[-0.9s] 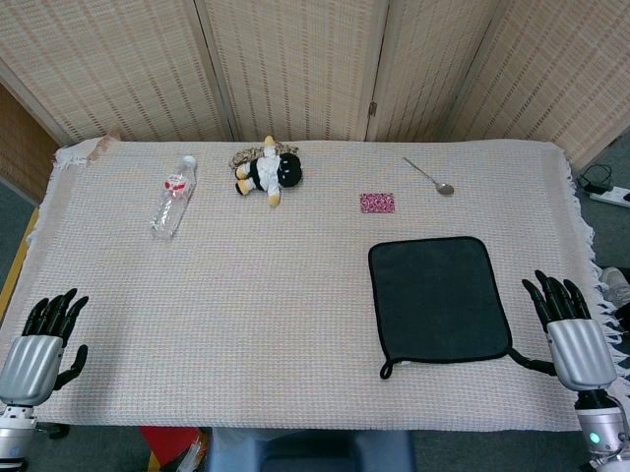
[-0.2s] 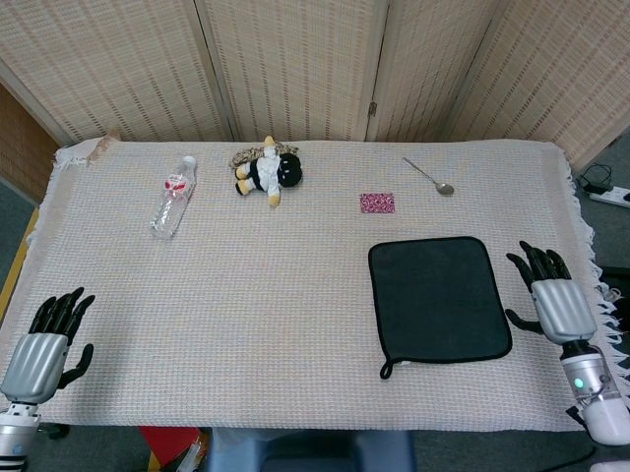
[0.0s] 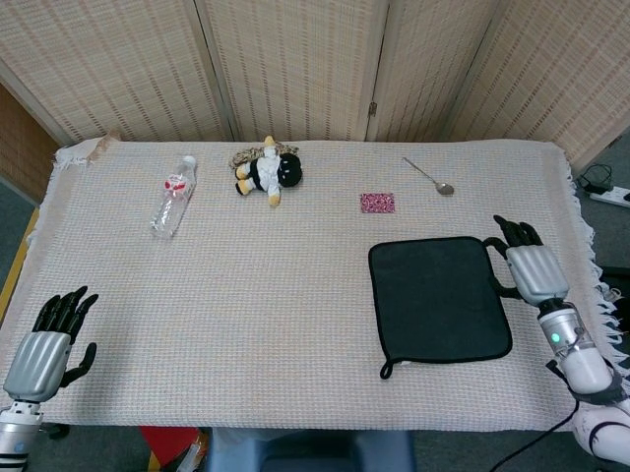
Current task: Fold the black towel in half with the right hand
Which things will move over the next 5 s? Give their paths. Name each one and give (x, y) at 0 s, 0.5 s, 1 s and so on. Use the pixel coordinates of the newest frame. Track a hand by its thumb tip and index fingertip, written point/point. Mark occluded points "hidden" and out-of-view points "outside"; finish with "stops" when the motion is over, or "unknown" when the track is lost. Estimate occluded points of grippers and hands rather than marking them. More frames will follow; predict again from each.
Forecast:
black and yellow towel: (438, 301) (438, 301) (438, 301) (438, 301) (438, 301) (438, 301) (438, 302) (440, 312) (442, 323) (442, 328) (443, 329)
right robot hand: (491, 279)/(484, 244) (457, 251)/(448, 227) (437, 247)/(430, 231) (429, 247)/(423, 235) (426, 247)/(422, 240) (427, 248)/(424, 243) (427, 251)/(423, 246) (437, 286)/(433, 281) (442, 318)/(437, 314) (440, 336)/(436, 332) (448, 354)/(438, 342)

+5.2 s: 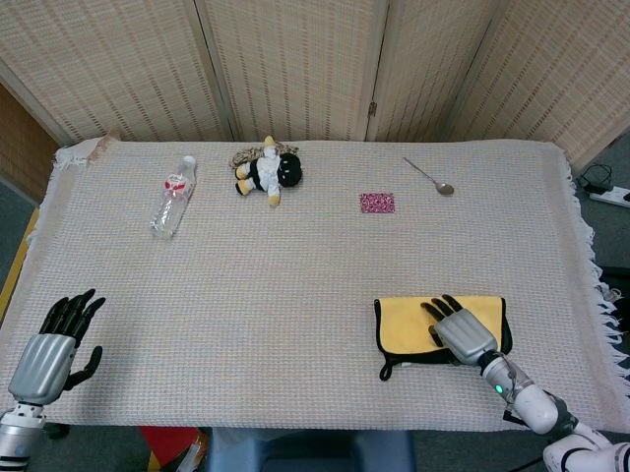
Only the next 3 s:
right robot hand: (452, 361)/(439, 345) (454, 360)/(424, 319) (491, 375)/(471, 344) (495, 370)/(483, 351) (507, 368)/(497, 349) (522, 364)/(513, 340) (534, 361)/(529, 312)

